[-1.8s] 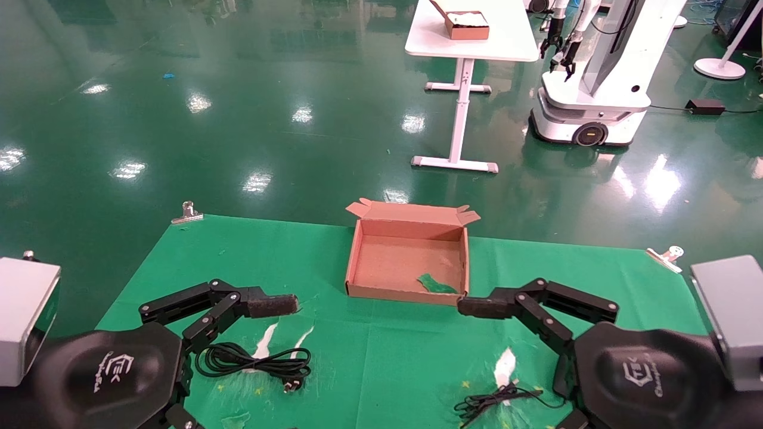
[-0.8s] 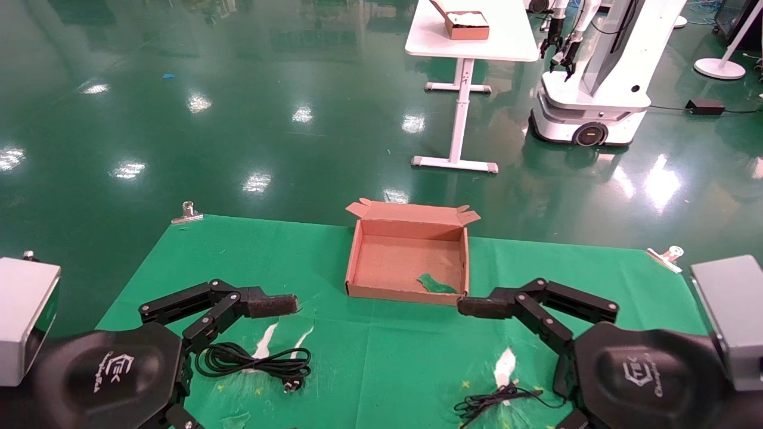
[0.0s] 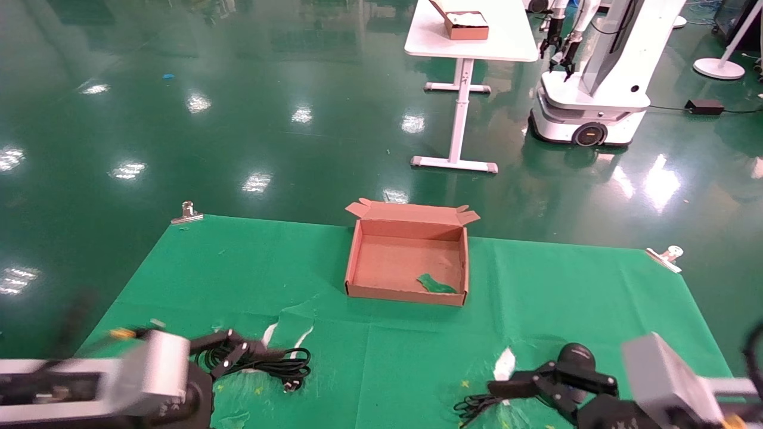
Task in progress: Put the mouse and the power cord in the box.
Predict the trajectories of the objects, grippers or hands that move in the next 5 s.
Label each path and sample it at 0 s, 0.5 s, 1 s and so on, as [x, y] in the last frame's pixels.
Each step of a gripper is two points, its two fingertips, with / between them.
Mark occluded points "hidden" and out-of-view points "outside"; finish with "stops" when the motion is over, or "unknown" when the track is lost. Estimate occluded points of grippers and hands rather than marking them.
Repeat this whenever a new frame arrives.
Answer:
robot's left gripper: outside/[283, 375] [256, 423]/[258, 364] [251, 387]/[247, 339] [253, 368]/[248, 323] [253, 372]/[248, 327] [255, 372]/[250, 327] [255, 372]/[250, 327] [255, 372]/[250, 327] [255, 371]/[250, 328] [256, 366]/[252, 332] [256, 357]/[255, 341]
robot's right gripper: outside/[495, 383] outside/[515, 403] outside/[515, 405] outside/[534, 410] outside/[542, 416] outside/[547, 409] [503, 420]/[503, 369] [494, 411]/[494, 363] [496, 408]/[496, 362] [494, 405]/[494, 368] [492, 397]/[492, 378]

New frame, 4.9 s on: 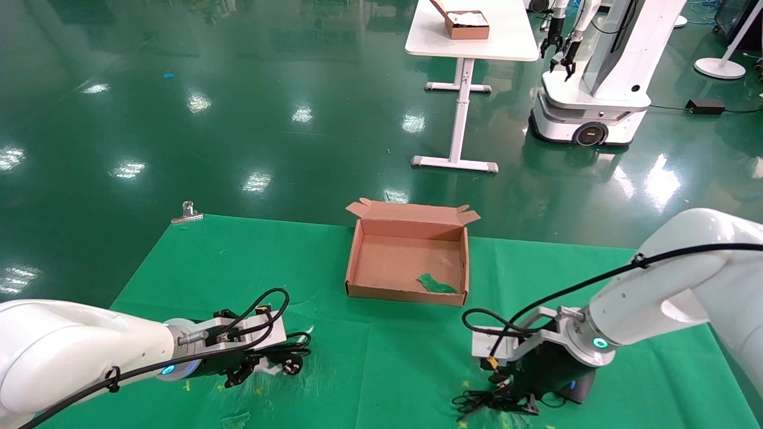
black coiled power cord: [259, 354] [261, 350] [262, 347] [327, 267] [437, 252] [413, 261] [407, 280] stops
black wired mouse: [575, 374] [575, 374] [576, 374] [590, 350] [571, 313] [560, 293] [547, 281] [503, 267] [425, 246] [421, 257] [423, 262]
robot's left gripper: [256, 359]/[254, 339] [256, 353]/[255, 345] [257, 338]/[256, 332] [329, 279]/[328, 273] [412, 253]/[411, 247] [411, 248]/[410, 242] [372, 232]/[368, 218] [270, 217]/[254, 191] [264, 222]/[243, 187] stops
robot's right gripper: [492, 398]/[492, 376] [491, 391]/[491, 384] [498, 372]/[498, 368] [540, 293]/[540, 290] [564, 246]/[564, 242] [569, 232]/[569, 228] [542, 204]/[542, 200] [475, 194]/[475, 190] [403, 183]/[402, 179] [400, 221]/[400, 218] [401, 225]/[401, 216]

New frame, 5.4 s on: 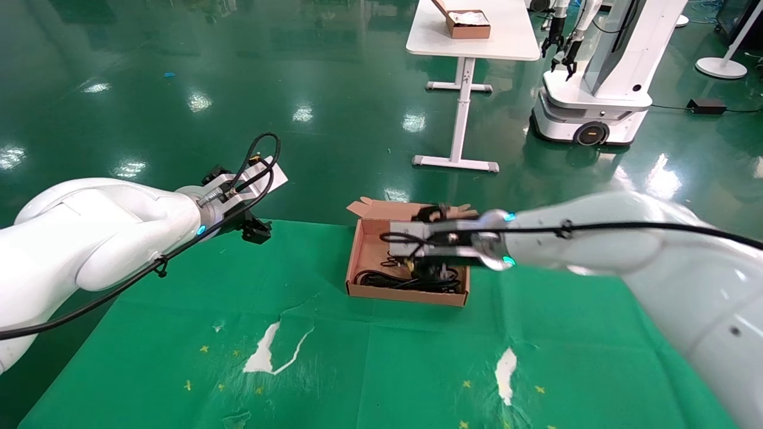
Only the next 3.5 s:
robot's left gripper: [264, 222]/[242, 185] [264, 222]/[242, 185] [267, 244]/[244, 209] [292, 320]/[268, 288] [326, 365]/[303, 329] [336, 383]/[320, 328] [288, 424]/[287, 319] outside/[281, 320]
robot's right gripper: [397, 246]/[398, 225] [387, 289]/[398, 250] [391, 310]/[411, 260] [420, 340]/[438, 273] [462, 405]/[469, 305] [465, 410]/[471, 307] stops

